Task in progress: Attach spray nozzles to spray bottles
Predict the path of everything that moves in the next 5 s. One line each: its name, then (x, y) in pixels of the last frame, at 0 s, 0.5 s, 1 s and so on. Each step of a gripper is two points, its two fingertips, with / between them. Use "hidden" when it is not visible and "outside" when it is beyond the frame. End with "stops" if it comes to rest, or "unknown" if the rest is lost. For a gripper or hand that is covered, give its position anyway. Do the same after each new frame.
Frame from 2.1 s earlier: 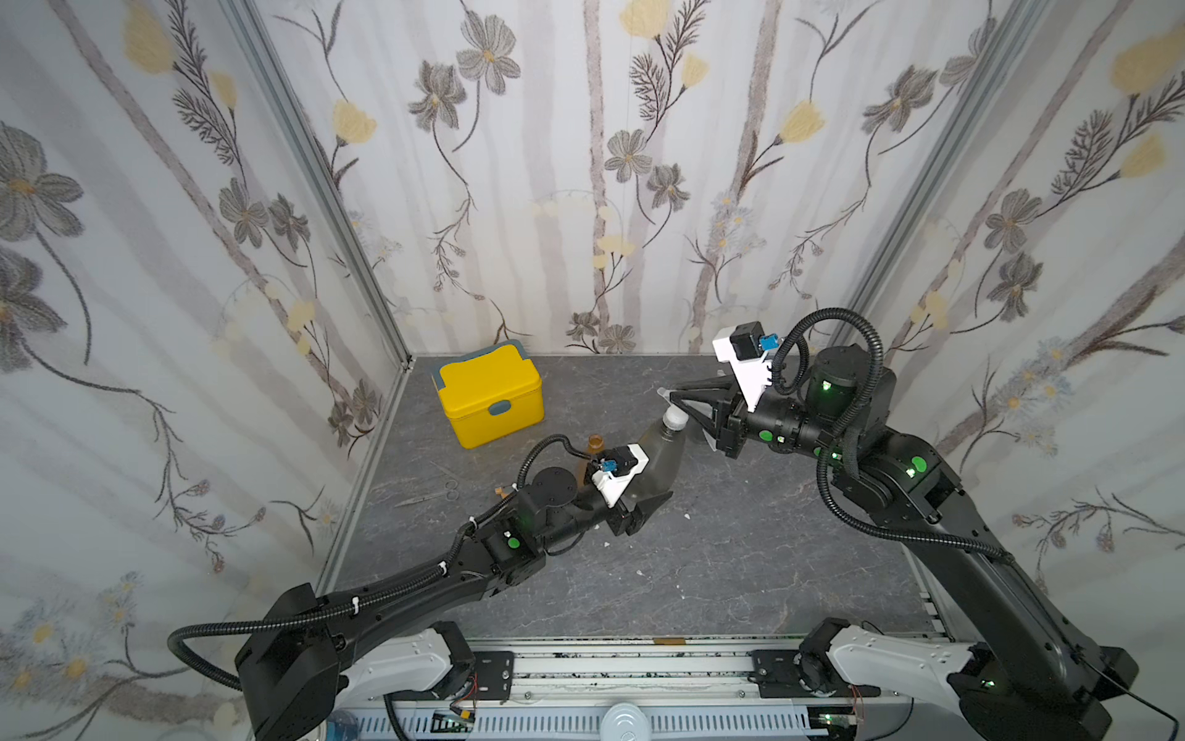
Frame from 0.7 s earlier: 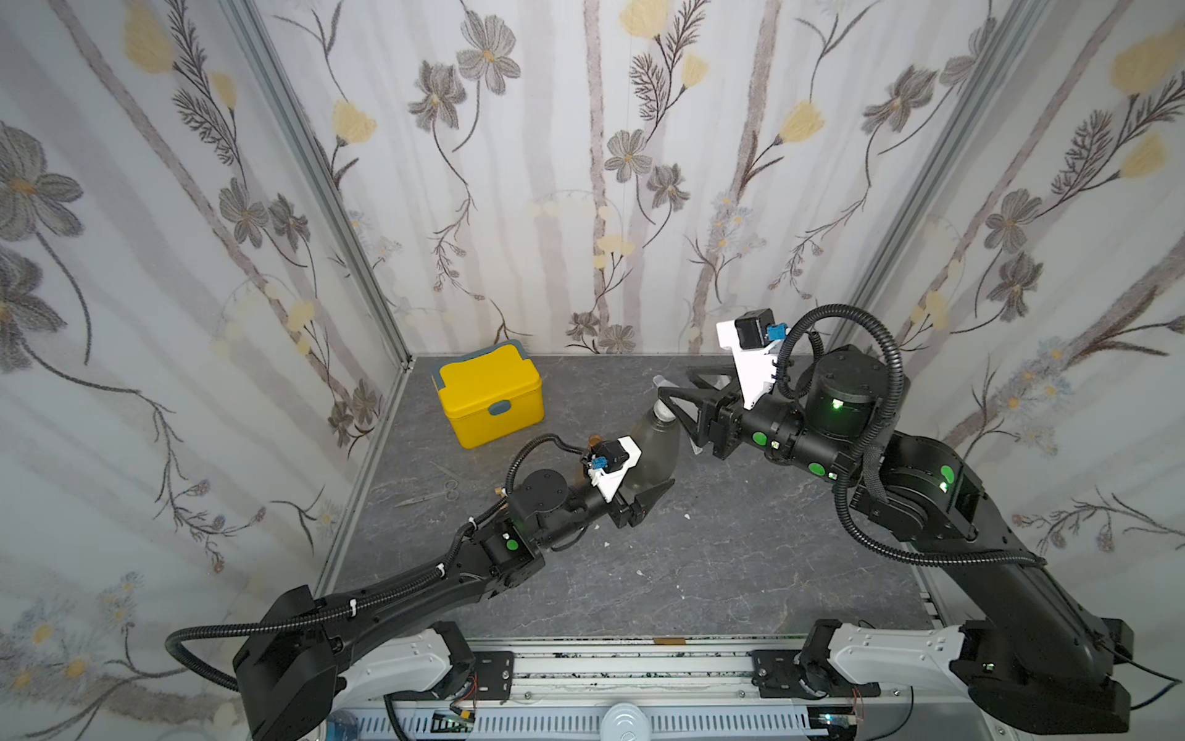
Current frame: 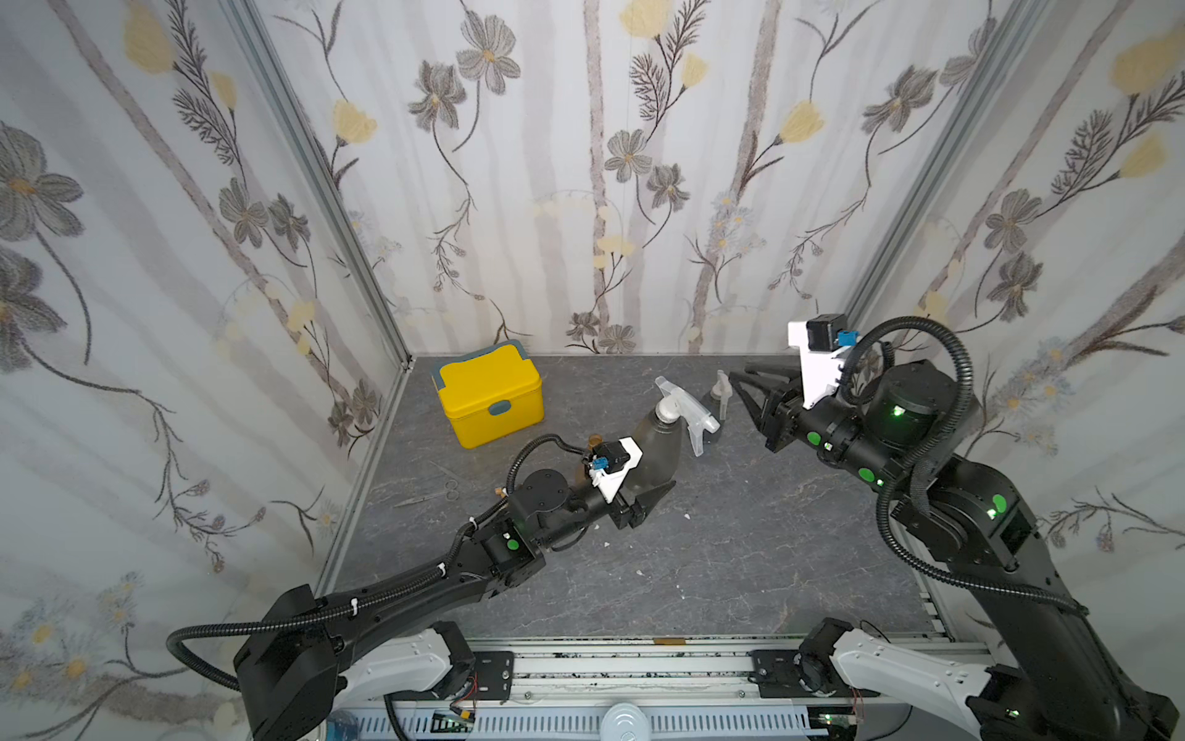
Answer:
white spray nozzle: (683, 406) (681, 407) (677, 409) (674, 411) (667, 408) (657, 401) (650, 396) (652, 397) (654, 400) (660, 402) (664, 396)
robot's right gripper: (729, 376)/(743, 368) (686, 411)/(698, 399) (678, 411)/(690, 398) (677, 415)/(689, 401) (678, 422)/(690, 408) (673, 420)/(686, 405) (671, 418)/(684, 403) (681, 421)/(698, 396) (651, 406)/(663, 377) (658, 411)/(662, 400) (666, 405)/(670, 395)

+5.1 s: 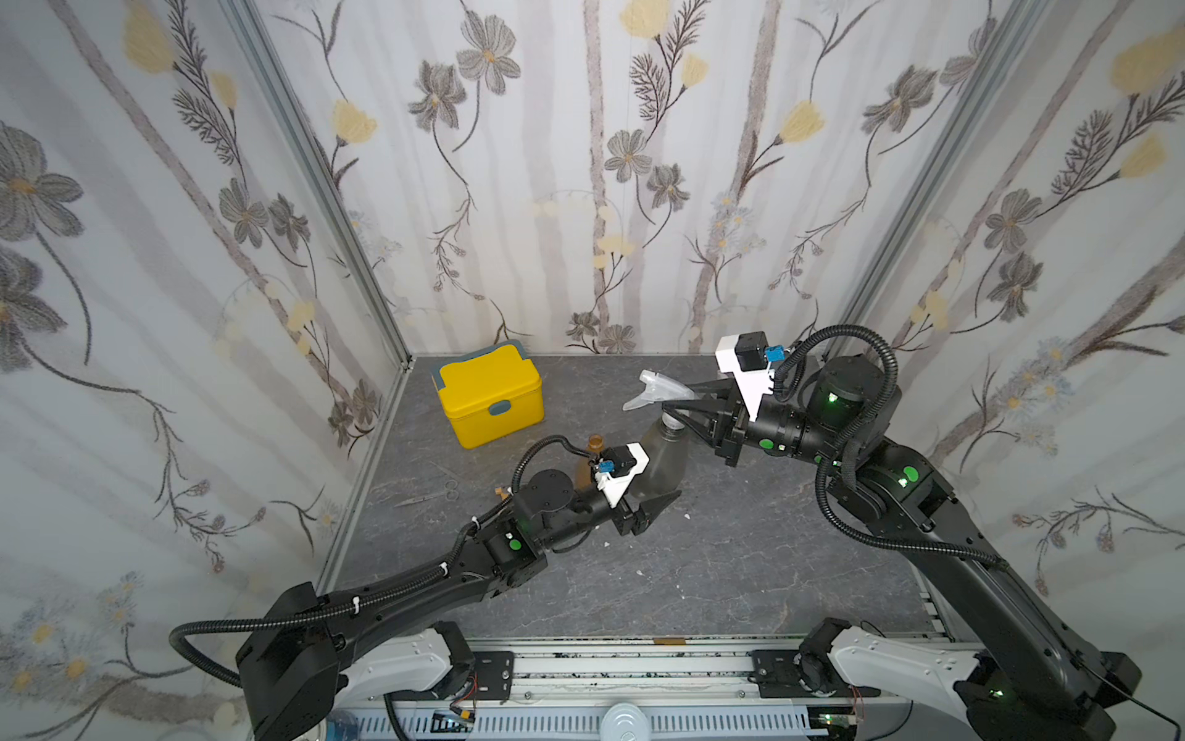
white spray nozzle: (665, 395) (665, 398) (666, 395) (666, 403) (665, 411) (667, 402) (652, 396) (642, 391) (639, 385) stops
robot's left gripper: (653, 454)/(678, 491) (650, 460)/(675, 496) (652, 456)/(677, 494) (651, 460)/(675, 497) (650, 465)/(674, 502) (643, 460)/(669, 495) (628, 450)/(658, 480) (624, 453)/(654, 482) (621, 451)/(652, 479) (626, 439)/(658, 468) (629, 437)/(660, 467)
robot's right gripper: (665, 403)/(670, 393) (665, 414)/(668, 405) (670, 409)/(674, 401) (667, 416)/(671, 407) (666, 423)/(670, 415) (662, 416)/(668, 410) (637, 405)/(646, 401) (634, 407)/(644, 403) (629, 403)/(645, 400) (619, 405)/(643, 397) (621, 419)/(653, 404)

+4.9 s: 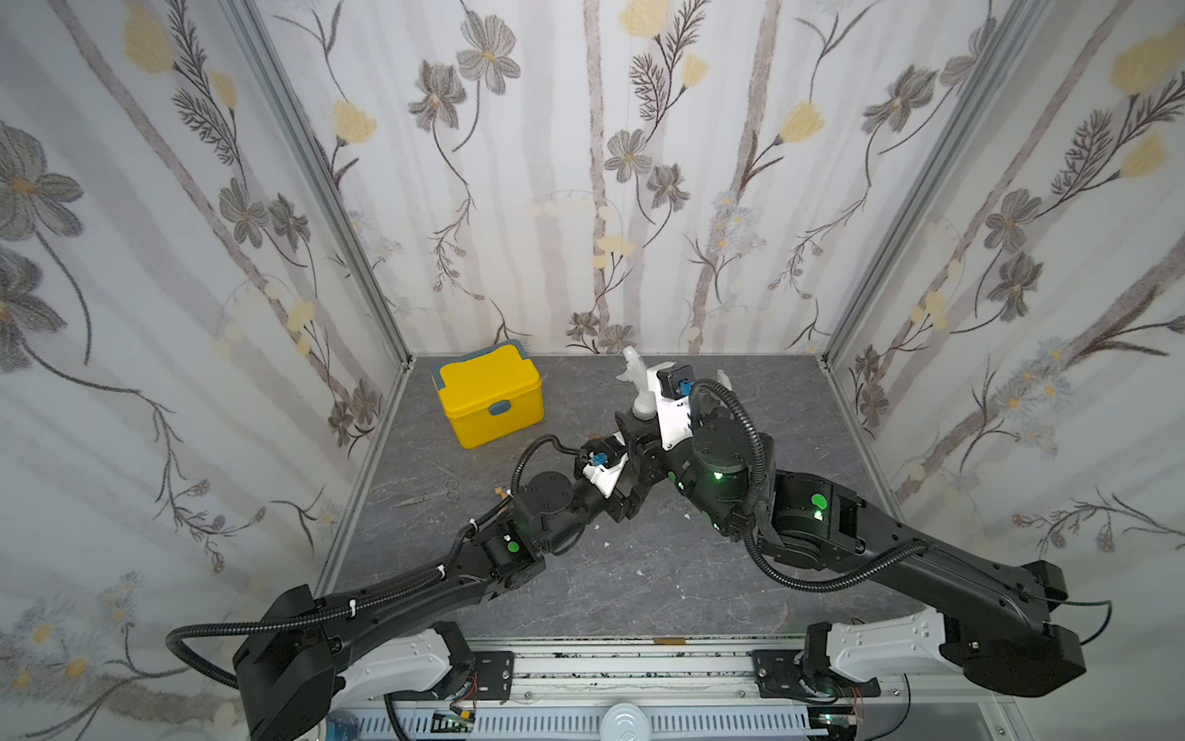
white spray nozzle: (639, 378) (639, 378) (642, 380) (651, 384) (666, 386) stops
robot's right gripper: (617, 414)/(649, 401) (633, 432)/(664, 416) (670, 431)/(689, 411) (655, 419)/(666, 396) (648, 409)/(658, 392) (634, 409)/(647, 398) (633, 410)/(654, 399) (633, 429)/(657, 415) (634, 463)/(652, 449) (688, 419)/(730, 394) (654, 402)/(675, 371)

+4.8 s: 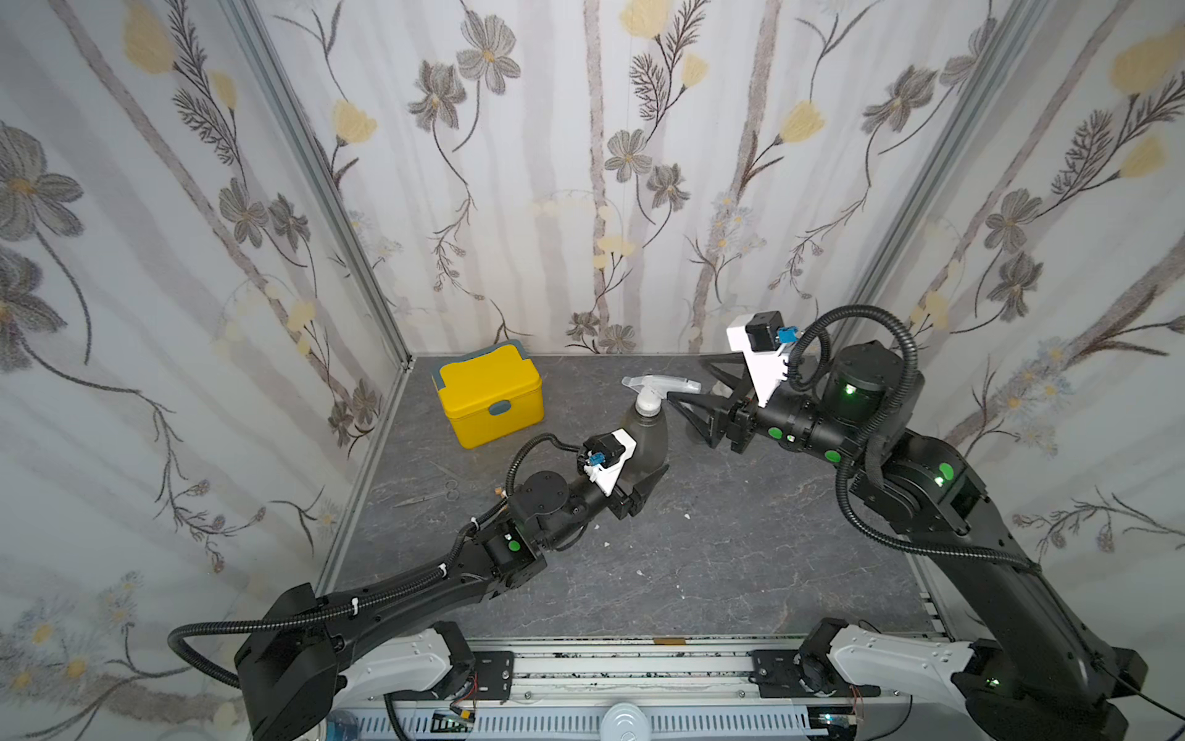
white spray nozzle: (661, 391) (661, 391) (662, 391) (661, 393) (647, 394) (644, 394) (647, 399) (649, 403) (651, 409) (653, 414) (657, 416)
robot's right gripper: (669, 395)/(698, 363) (643, 403)/(658, 379) (640, 407)/(652, 388) (637, 411)/(646, 400) (624, 402)/(642, 397) (618, 413)/(657, 395) (644, 431)/(672, 410) (681, 408)/(694, 396) (662, 414)/(672, 400) (667, 417)/(677, 402) (668, 425)/(678, 408)

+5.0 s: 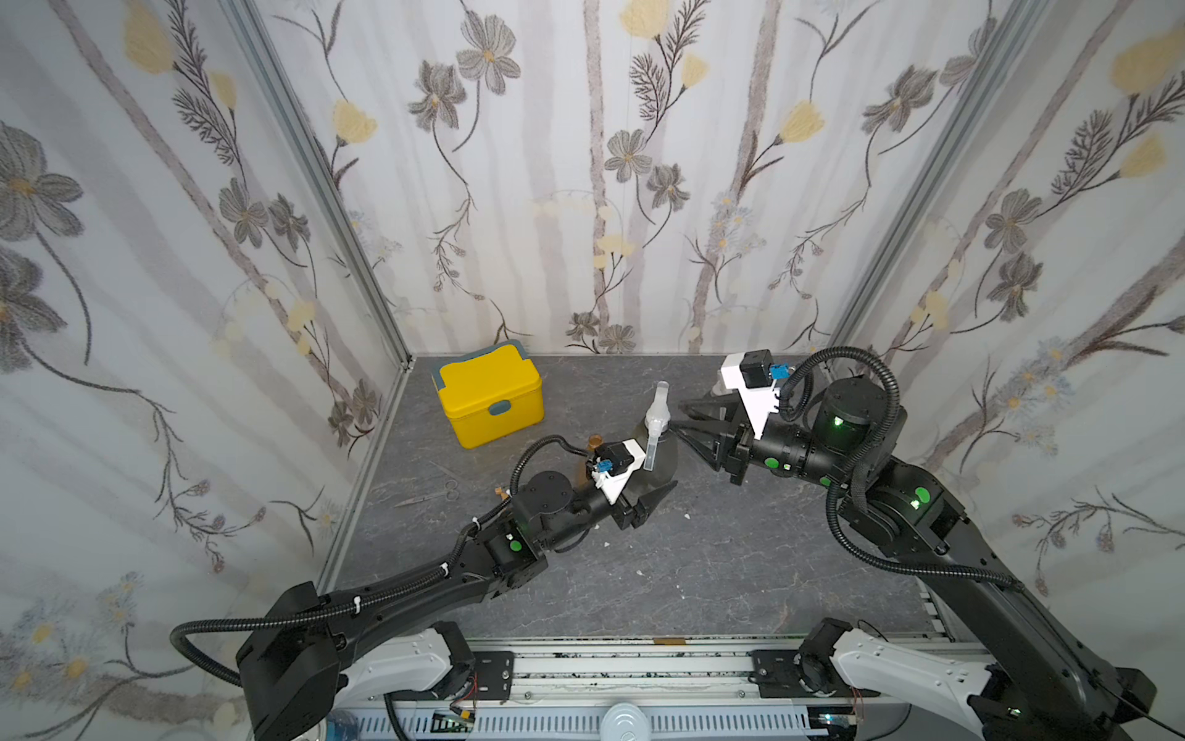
white spray nozzle: (657, 417) (650, 409) (653, 398) (657, 393) (657, 393) (661, 389) (661, 389) (654, 391) (648, 389) (650, 389) (663, 399)
robot's right gripper: (669, 425)/(679, 407) (658, 423)/(668, 406) (652, 421)/(662, 405) (646, 428)/(667, 406) (676, 425)/(693, 401) (654, 416)/(669, 396) (648, 415)/(658, 402) (639, 418)/(650, 409) (629, 409)/(645, 403) (663, 438)/(679, 417) (655, 435)/(667, 410)

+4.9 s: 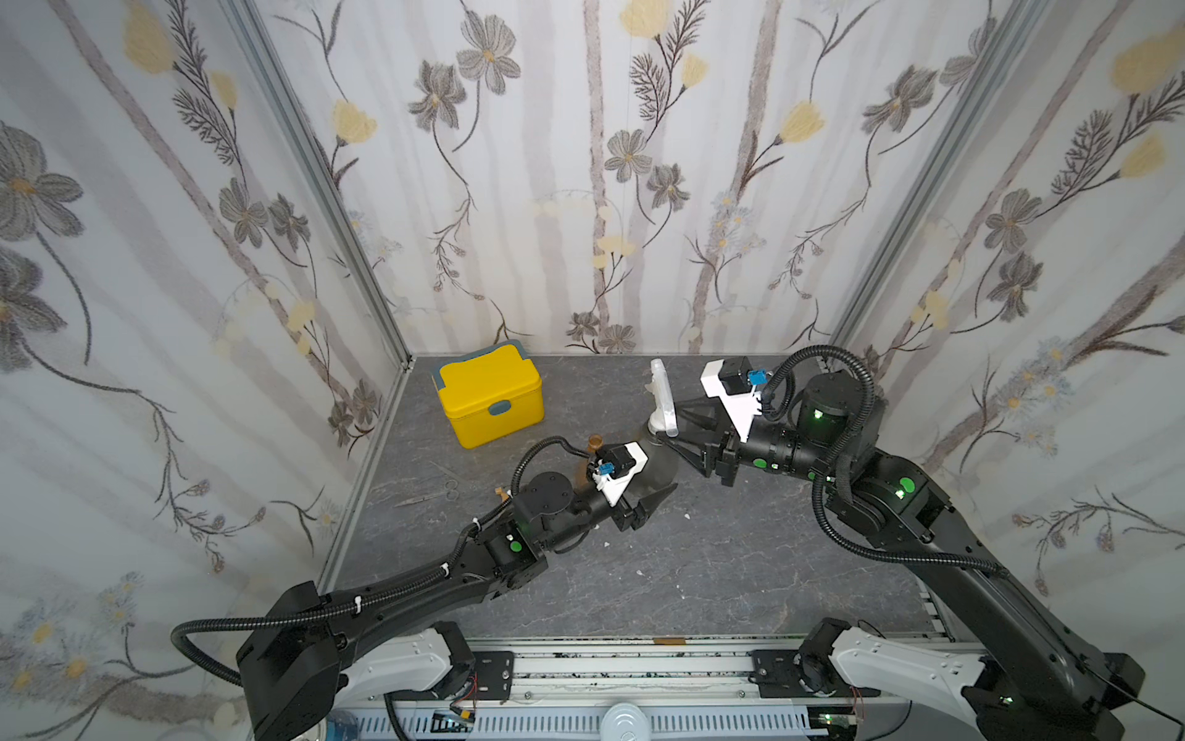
translucent grey bottle: (652, 461) (654, 464) (651, 465) (637, 456) (639, 450) (641, 450) (643, 446) (652, 435) (679, 391) (659, 408) (646, 419)
white spray nozzle: (663, 398) (665, 401) (663, 399) (646, 385) (648, 380) (652, 380) (655, 376) (667, 367) (706, 337) (672, 365) (654, 380)
robot's left gripper: (647, 447)/(674, 483) (651, 450)/(676, 487) (641, 452)/(668, 485) (625, 443)/(656, 472) (629, 435)/(661, 464) (632, 435)/(663, 465) (632, 435)/(664, 464) (629, 430)/(671, 471) (600, 422)/(649, 457) (541, 404)/(600, 415) (535, 400)/(594, 410)
robot's right gripper: (658, 435)/(670, 409) (651, 432)/(657, 418) (643, 429)/(651, 419) (631, 413)/(643, 407) (637, 409)/(656, 397) (632, 409)/(657, 392) (640, 399)/(650, 392) (646, 397)/(657, 389) (692, 345)/(706, 343) (654, 382)/(664, 380) (642, 385)/(654, 383)

